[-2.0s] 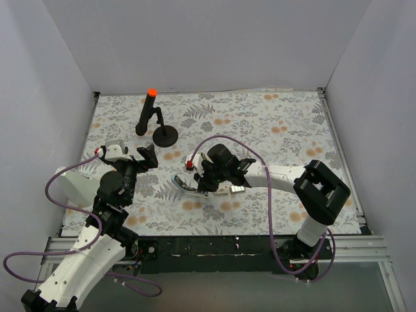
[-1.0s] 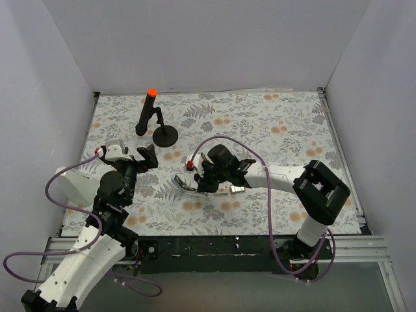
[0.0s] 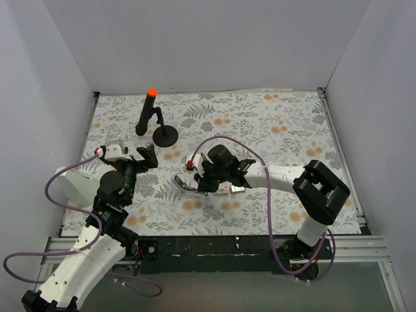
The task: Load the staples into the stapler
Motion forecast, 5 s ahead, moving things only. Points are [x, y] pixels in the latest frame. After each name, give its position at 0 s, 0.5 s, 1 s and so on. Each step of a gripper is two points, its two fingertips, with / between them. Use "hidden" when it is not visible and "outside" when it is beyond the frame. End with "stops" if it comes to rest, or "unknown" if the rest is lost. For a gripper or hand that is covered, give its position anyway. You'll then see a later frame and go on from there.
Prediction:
robot's right gripper: [198, 189]/[198, 187] [198, 189]/[198, 187] [198, 190]/[198, 188] [198, 190]/[198, 188] [197, 190]/[198, 188] [197, 190]/[198, 188] [197, 192]/[198, 188] [197, 186]/[199, 181] [194, 187]/[196, 181] [195, 188]/[197, 182] [197, 185]/[199, 178]

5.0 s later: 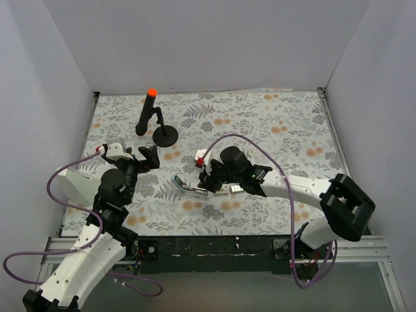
light blue stapler: [190, 187] [190, 187] [190, 187] [191, 188] [192, 189] [192, 189] hidden hidden hidden [197, 193] [195, 193]
robot's left gripper: [131, 147]/[156, 145] [153, 161]/[173, 157] [160, 174]/[179, 169] [168, 178]/[187, 175] [171, 178]/[186, 177] [176, 178]/[183, 177] [186, 182]/[193, 183] [197, 190]/[207, 190] [197, 189]/[211, 188] [169, 173]/[190, 168] [145, 165]/[170, 161]
robot's right gripper: [198, 185]/[200, 178] [210, 198]/[211, 189] [207, 195]/[208, 188] [206, 196]/[207, 189] [205, 194]/[206, 191] [205, 194]/[206, 191] [205, 194]/[205, 191] [204, 195]/[205, 192] [204, 195]/[204, 191] [207, 195]/[210, 185] [203, 187]/[207, 178]

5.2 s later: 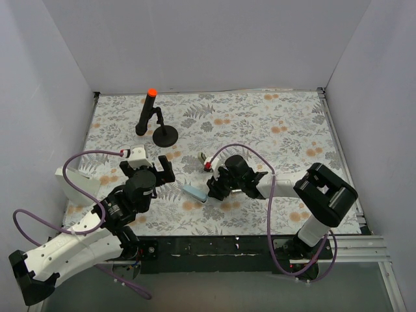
light blue stapler: [195, 194] [195, 194] [195, 194] [195, 194] [195, 194] [195, 194] [195, 194] [195, 194] [180, 184] [172, 175] [170, 174]
robot's left gripper: [144, 165]/[170, 161] [143, 165]/[169, 161] [136, 165]/[161, 160] [134, 165]/[158, 159] stops
robot's right gripper: [208, 194]/[212, 186] [208, 186]/[214, 178] [197, 191]/[204, 183] [199, 198]/[205, 191] [199, 198]/[203, 193] [200, 200]/[204, 195] [196, 195]/[202, 186] [211, 204]/[215, 198] [195, 196]/[198, 192] [185, 184]/[190, 175] [222, 163]/[229, 150]

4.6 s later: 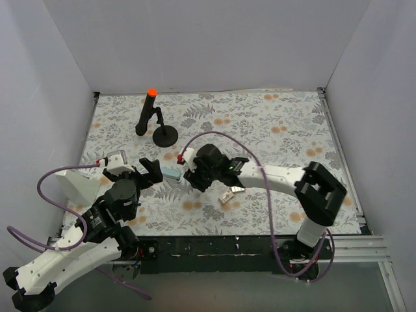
beige stapler: hidden hidden [214, 164] [209, 169] [197, 182] [194, 193] stops
small white staple box sleeve: [226, 197] [226, 197] [226, 197] [226, 197] [226, 197] [226, 197] [226, 197] [226, 197] hidden [235, 201] [235, 201]
robot's right gripper: [192, 185]/[197, 175] [223, 166]/[229, 153] [220, 169]/[224, 160] [218, 174]/[219, 171] [206, 189]/[207, 186] [201, 201]/[203, 196] [206, 192]/[210, 185] [217, 192]/[220, 188] [227, 202]/[230, 198] [235, 189]/[240, 186] [233, 188]/[238, 186]

